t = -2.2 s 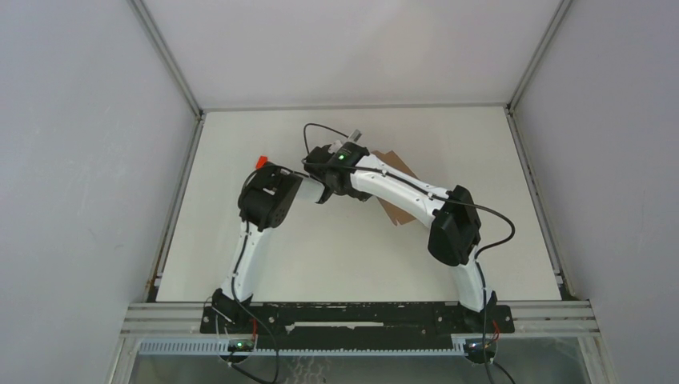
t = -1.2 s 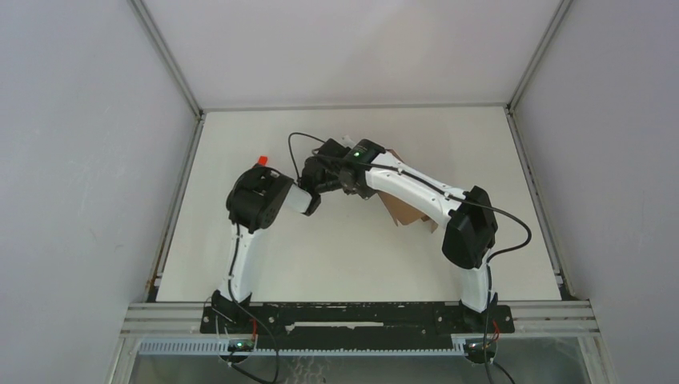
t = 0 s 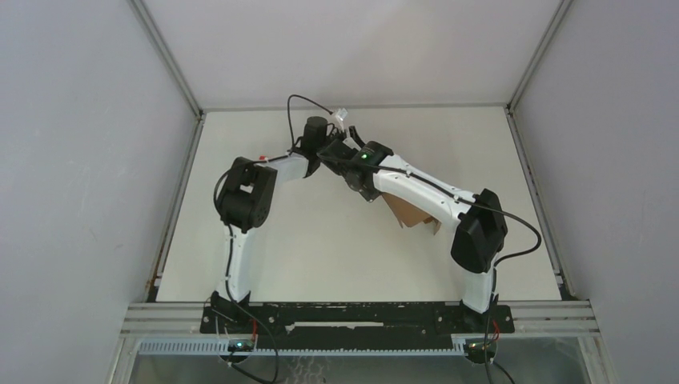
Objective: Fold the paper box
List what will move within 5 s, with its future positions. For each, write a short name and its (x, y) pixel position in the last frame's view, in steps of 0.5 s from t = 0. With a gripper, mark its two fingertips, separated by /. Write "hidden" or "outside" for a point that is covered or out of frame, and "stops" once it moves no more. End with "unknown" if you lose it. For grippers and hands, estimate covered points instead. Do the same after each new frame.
brown cardboard box: (396, 188) (397, 190) (398, 191) (400, 191) (403, 191) (402, 190) (388, 186) (401, 185) (404, 177) (389, 188) (373, 203)
robot's left gripper: (367, 156)/(376, 154) (375, 165)/(384, 164) (376, 166)/(385, 166) (381, 172)/(390, 173) (381, 171)/(390, 171) (380, 169)/(389, 170) (349, 154)/(358, 154) (334, 156)/(344, 156) (334, 161)/(344, 160) (333, 163)/(343, 162) (343, 152)/(353, 152)
robot's right gripper: (385, 189)/(385, 189) (385, 190)/(385, 190) (384, 192)/(384, 192) (385, 191)/(385, 191) (382, 195)/(382, 195) (382, 195)/(382, 195) (368, 185)/(368, 185) (388, 175)/(388, 175) (384, 169)/(384, 169) (399, 166)/(399, 166) (388, 177)/(388, 177)

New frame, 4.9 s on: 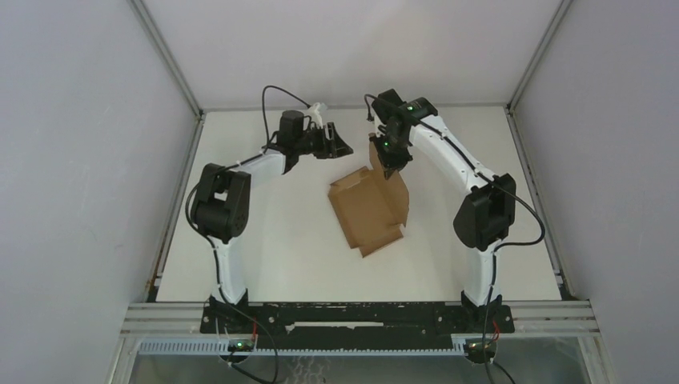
robot's left gripper: (343, 151)/(352, 151) (331, 167)/(342, 166) (330, 173)/(340, 172) (331, 186)/(340, 185) (334, 181)/(343, 181) (340, 177)/(348, 177) stops
robot's right gripper: (389, 176)/(389, 176) (396, 189)/(396, 189) (393, 189)/(393, 189) (389, 189)/(389, 189) (385, 184)/(385, 184) (378, 178)/(378, 178) (373, 187)/(373, 187) (371, 190)/(371, 190) (367, 192)/(367, 192) stops

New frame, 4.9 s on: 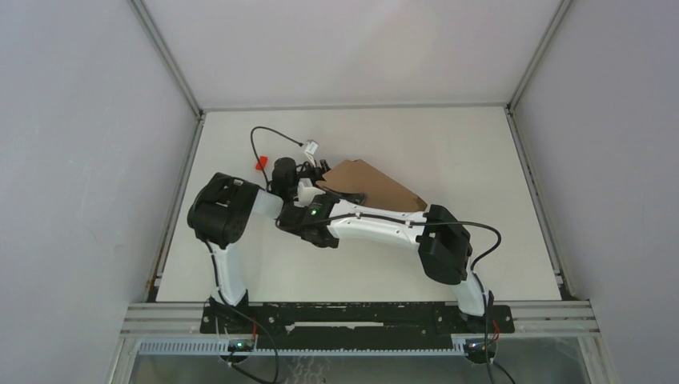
brown cardboard box: (371, 194) (371, 195) (368, 196) (366, 196) (365, 196) (372, 192) (364, 192) (368, 204) (363, 207) (365, 214) (368, 221)
robot's left gripper: (343, 179)/(351, 180) (344, 176)/(351, 178) (345, 178)/(352, 180) (345, 178)/(352, 180) (346, 178)/(351, 179) (346, 181)/(352, 182) (327, 171)/(334, 172) (309, 178)/(319, 179) (310, 187)/(320, 188) (302, 185)/(313, 187) (308, 192)/(320, 194)
robot's right gripper: (365, 194)/(365, 194) (365, 194)/(365, 194) (362, 196)/(362, 196) (359, 198)/(359, 198) (356, 202)/(356, 202) (357, 202)/(357, 202) (355, 192)/(355, 192) (364, 205)/(364, 205) (357, 209)/(357, 209) (379, 202)/(379, 202) (376, 209)/(376, 209)

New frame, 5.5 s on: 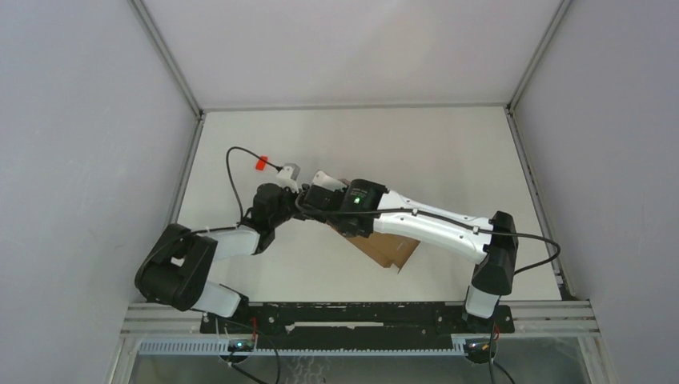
brown cardboard box: (370, 228) (367, 223) stops
robot's left gripper: (315, 200)/(327, 202) (319, 203)/(330, 205) (322, 201)/(332, 203) (326, 200)/(336, 204) (330, 201)/(341, 206) (331, 203)/(341, 207) (328, 204)/(338, 208) (328, 204)/(338, 208) (328, 205)/(338, 208) (327, 210)/(338, 212) (320, 206)/(329, 207)
robot's right gripper: (372, 207)/(372, 207) (362, 212)/(362, 212) (360, 215)/(360, 215) (358, 219)/(358, 219) (356, 221)/(356, 221) (356, 220)/(356, 220) (359, 219)/(359, 219) (355, 217)/(355, 217) (354, 217)/(354, 217) (357, 221)/(357, 221) (357, 224)/(357, 224)

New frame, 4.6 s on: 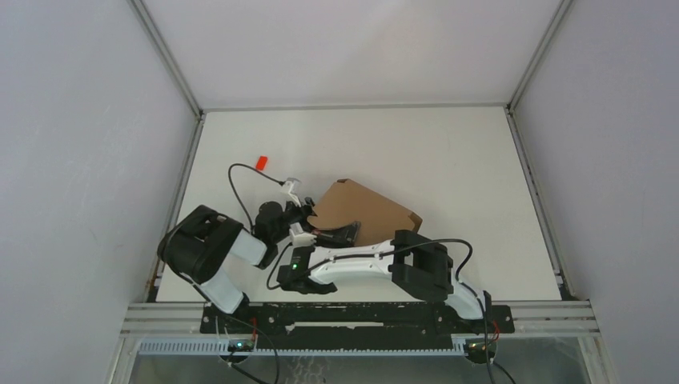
robot's left gripper: (326, 210)/(337, 212) (321, 202)/(330, 203) (326, 194)/(335, 194) (329, 194)/(336, 194) (333, 192)/(340, 193) (334, 194)/(340, 195) (334, 198)/(340, 198) (332, 204)/(338, 204) (331, 206)/(338, 208) (333, 205)/(340, 206) (334, 199)/(343, 202)

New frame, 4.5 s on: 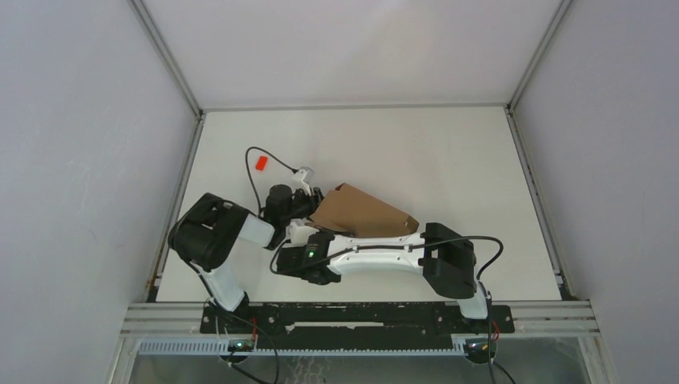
brown cardboard box: (362, 221) (365, 221) (370, 221) (378, 212) (386, 202) (386, 201) (384, 199) (379, 195) (365, 203) (358, 224) (362, 228)
robot's left gripper: (333, 204)/(340, 206) (334, 198)/(343, 201) (337, 192)/(346, 195) (340, 184)/(349, 187) (345, 181)/(353, 184) (346, 181)/(355, 184) (343, 180)/(351, 182) (325, 163)/(334, 166) (310, 161)/(319, 162) (307, 167)/(317, 168) (308, 181)/(318, 182)
robot's right gripper: (355, 231)/(355, 231) (355, 231)/(355, 231) (359, 231)/(359, 231) (366, 225)/(366, 225) (368, 206)/(368, 206) (368, 205)/(368, 205) (368, 201)/(368, 201) (367, 193)/(367, 193) (374, 183)/(374, 183) (375, 205)/(375, 205) (381, 203)/(381, 203)

